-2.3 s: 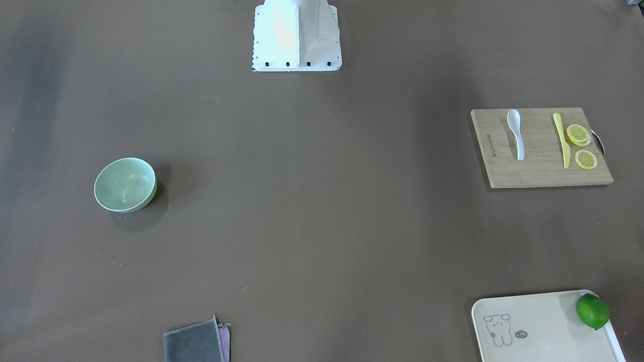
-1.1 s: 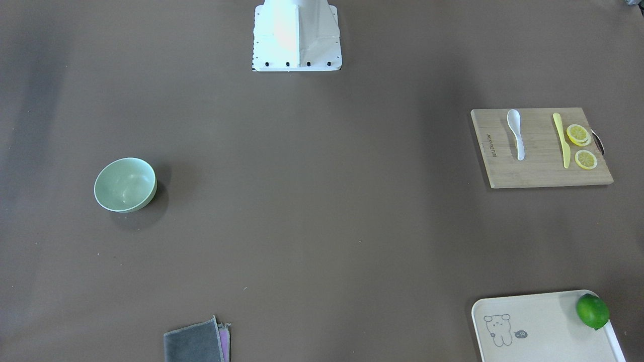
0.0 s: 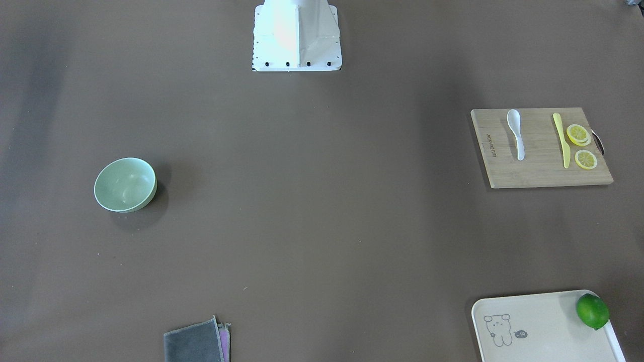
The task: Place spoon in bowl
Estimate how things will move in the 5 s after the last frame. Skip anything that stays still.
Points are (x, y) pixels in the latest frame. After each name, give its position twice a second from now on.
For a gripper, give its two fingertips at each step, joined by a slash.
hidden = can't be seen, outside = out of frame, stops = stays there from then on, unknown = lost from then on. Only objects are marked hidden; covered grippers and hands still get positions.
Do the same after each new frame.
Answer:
light green bowl: (126, 185) (126, 185) (126, 185) (126, 185) (126, 185) (126, 185) (128, 184) (136, 182) (178, 173) (251, 154) (284, 146)
robot's left gripper: outside outside outside outside/(625, 107) (628, 119)/(591, 114) (620, 121)/(584, 115) (620, 121)/(584, 115) (619, 122)/(583, 116) (578, 127)/(545, 126) (564, 140)/(533, 139) (548, 144)/(520, 143)
robot's right gripper: outside outside outside (15, 135)/outside (67, 161)/(30, 163) (101, 175)/(67, 176) (113, 183)/(85, 184) (113, 183)/(107, 184) (158, 175)/(157, 175) (236, 153)/(235, 153) (267, 140)/(266, 140)

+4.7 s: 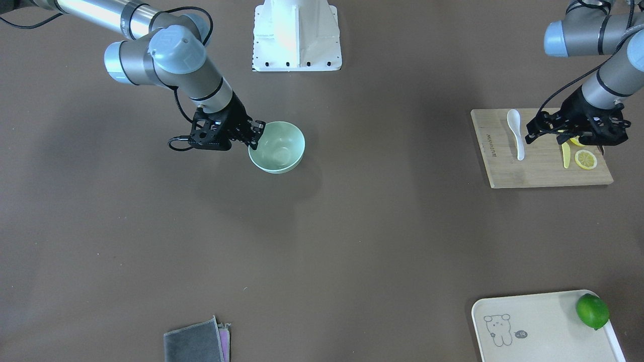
light green bowl: (277, 147) (287, 145) (295, 144) stops
white spoon: (516, 132) (516, 132) (516, 132) (516, 132) (512, 132) (459, 134) (406, 136) (352, 138) (321, 146) (299, 153) (299, 154)
robot's left gripper: (559, 141)/(529, 141) (545, 144)/(517, 143) (536, 143)/(510, 141) (531, 143)/(509, 142) (519, 143)/(507, 142) (504, 139)/(501, 138) (445, 145)/(442, 145) (356, 151)/(353, 151) (313, 156)/(310, 156) (323, 154)/(295, 152) (407, 152)/(368, 145)
robot's right gripper: (254, 147)/(252, 147) (270, 139)/(269, 139) (280, 137)/(264, 137) (285, 134)/(253, 134) (281, 137)/(249, 136) (268, 141)/(236, 140) (194, 156)/(161, 155) (105, 162)/(68, 165) (58, 155)/(18, 159) (45, 150)/(5, 154) (17, 147)/outside

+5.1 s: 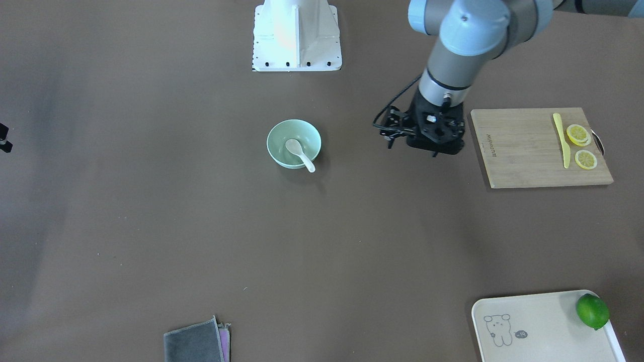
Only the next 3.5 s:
robot's left gripper: (431, 154)/(391, 146) (565, 157)/(522, 144) (627, 132)/(586, 120) (631, 117)/(594, 108) (640, 117)/(603, 108) outside/(623, 111) outside/(634, 110) outside/(636, 109)
robot's right gripper: (13, 148)/outside outside outside outside outside stops

